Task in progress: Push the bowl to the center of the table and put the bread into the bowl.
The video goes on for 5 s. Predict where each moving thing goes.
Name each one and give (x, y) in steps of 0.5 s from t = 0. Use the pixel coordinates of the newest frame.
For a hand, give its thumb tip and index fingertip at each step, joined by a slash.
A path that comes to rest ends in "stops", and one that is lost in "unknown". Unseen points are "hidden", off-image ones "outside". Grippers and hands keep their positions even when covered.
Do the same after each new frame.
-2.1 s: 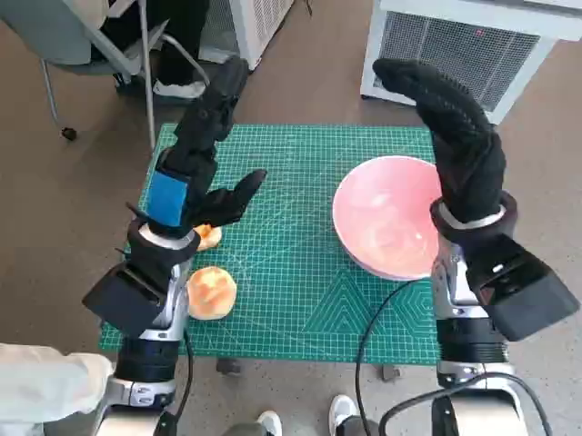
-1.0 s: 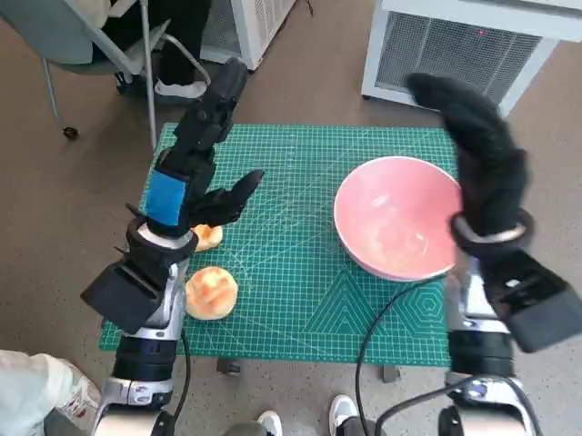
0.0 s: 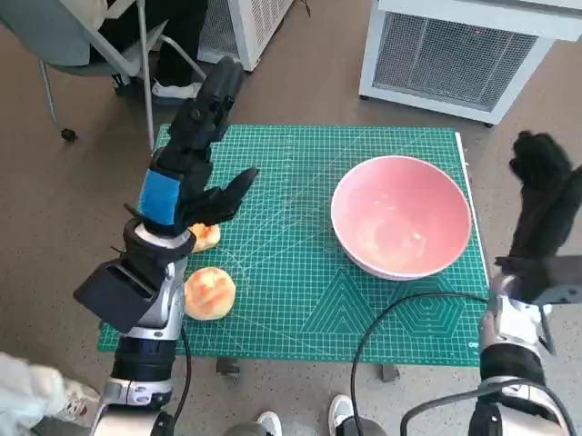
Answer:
pink bowl: (401, 218) (384, 217) (367, 217) (350, 216) (331, 214) stops
left: (256, 170)/(232, 61) (250, 171)/(225, 62) (244, 171)/(218, 63) (239, 173)/(212, 64) (233, 177)/(206, 68) (195, 193)/(167, 92) (156, 203)/(148, 121) (163, 235)/(170, 168) (176, 244)/(187, 186) (187, 246)/(200, 195) (199, 248)/(214, 204)
right: (580, 170)/(525, 135) (537, 165)/(483, 142) (494, 159)/(441, 150) (455, 153)/(403, 153) (433, 139)/(384, 144) (452, 114)/(400, 114) (482, 115)/(386, 59) (485, 144)/(378, 66) (484, 151)/(377, 72) stops

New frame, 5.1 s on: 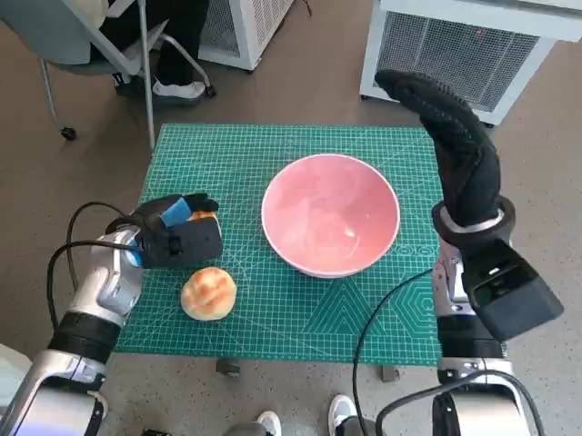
oblong ridged bread: (187, 232) (192, 201) (196, 171) (260, 161) (315, 179) (333, 203) (334, 216) (330, 220) (328, 224) (332, 223) (334, 223)
left: (201, 248)/(216, 206) (206, 222)/(223, 176) (212, 195)/(229, 146) (271, 189)/(292, 134) (321, 209)/(354, 160) (326, 222)/(366, 163) (296, 242)/(337, 174) (250, 267)/(287, 197) (212, 292)/(247, 220) (211, 315)/(243, 250) (210, 322)/(241, 269)
right: (485, 153)/(378, 76) (486, 153)/(379, 76) (488, 153)/(380, 75) (490, 151)/(382, 76) (492, 152)/(383, 76) (499, 156)/(386, 78) (502, 158)/(385, 81) (499, 161)/(383, 84) (497, 162)/(381, 87) (493, 160)/(380, 87) (493, 158)/(380, 86)

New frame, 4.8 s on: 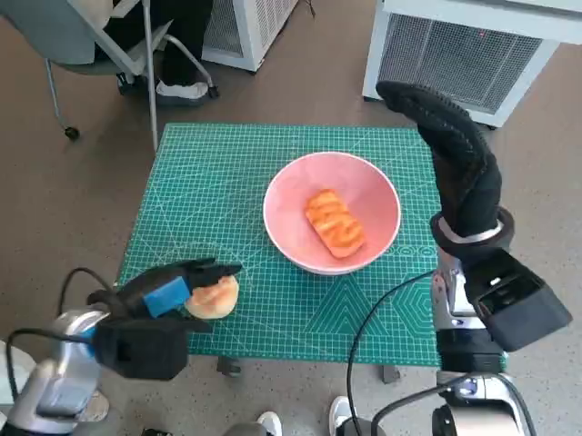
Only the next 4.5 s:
round bread bun: (210, 292) (208, 291) (204, 270) (224, 220) (280, 184) (312, 196) (298, 233) stops
left: (210, 328)/(240, 268) (210, 316)/(239, 270) (210, 293)/(233, 253) (230, 247)/(252, 202) (283, 213)/(313, 167) (318, 209)/(357, 155) (323, 211)/(362, 135) (326, 153)/(331, 44) (306, 149)/(292, 37) (288, 144)/(265, 28)
right: (490, 158)/(379, 87) (494, 158)/(380, 85) (494, 159)/(381, 85) (493, 158)/(380, 85) (493, 158)/(380, 85) (497, 158)/(382, 82) (504, 157)/(386, 78) (522, 143)/(397, 68) (532, 118)/(397, 42) (524, 109)/(390, 37)

